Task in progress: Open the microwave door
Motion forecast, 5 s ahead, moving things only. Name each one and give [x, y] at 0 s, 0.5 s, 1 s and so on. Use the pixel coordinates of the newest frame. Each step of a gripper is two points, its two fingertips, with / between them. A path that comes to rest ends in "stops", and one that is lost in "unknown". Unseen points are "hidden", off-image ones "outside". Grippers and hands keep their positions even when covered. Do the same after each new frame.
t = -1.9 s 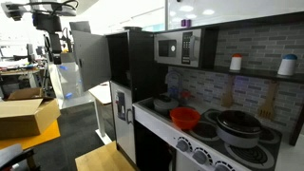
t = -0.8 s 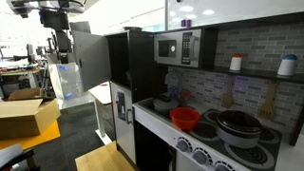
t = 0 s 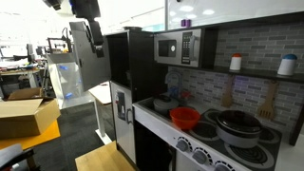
gripper: [101, 57]/[96, 53] [120, 59]/[113, 55] [131, 49]/[124, 47] [141, 53]/[136, 47] [157, 52]/[156, 40] [164, 53]/[168, 36] [173, 54]/[181, 35] [174, 55]/[186, 36] [171, 57]/[184, 40] stops

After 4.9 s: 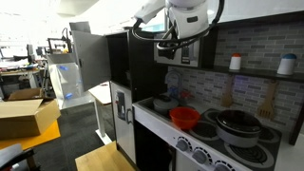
gripper: [171, 57]/[184, 40] [171, 57]/[184, 40] [171, 57]/[184, 40] [171, 57]/[184, 40] [172, 59]/[185, 42] [177, 53]/[194, 35] [182, 58]/[200, 41] [189, 59]/[207, 42] [188, 58]/[207, 43] [189, 60]/[209, 46] [184, 56]/[204, 43]

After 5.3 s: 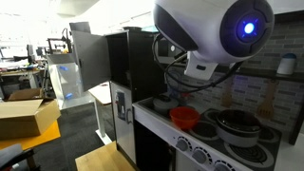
gripper: [182, 55]/[201, 43] [179, 57]/[199, 46] [177, 57]/[197, 46] [172, 59]/[191, 50] [171, 59]/[190, 50] [168, 60]/[187, 51] [160, 64]/[180, 55] [155, 69]/[176, 60] [159, 70]/[181, 60] [171, 67]/[193, 56] [176, 60]/[195, 47]

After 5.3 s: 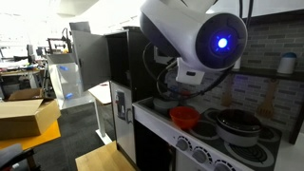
gray microwave door: [172, 48] [171, 48] hidden hidden hidden hidden [145, 48] [144, 48] [142, 48] stops
gripper: [175, 60]/[193, 46] [167, 62]/[184, 49] [161, 66]/[179, 54] [152, 63]/[171, 51] [139, 60]/[159, 48] [133, 60]/[153, 48] [124, 61]/[144, 50] [114, 63]/[135, 53] [110, 64]/[131, 54] [116, 69]/[136, 58] [133, 67]/[151, 50]

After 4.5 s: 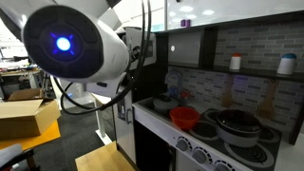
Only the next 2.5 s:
gripper: [115, 69]/[135, 57] [132, 68]/[150, 51] [148, 62]/[159, 45] [160, 72]/[162, 55] [163, 73]/[155, 59] [153, 75]/[141, 63]

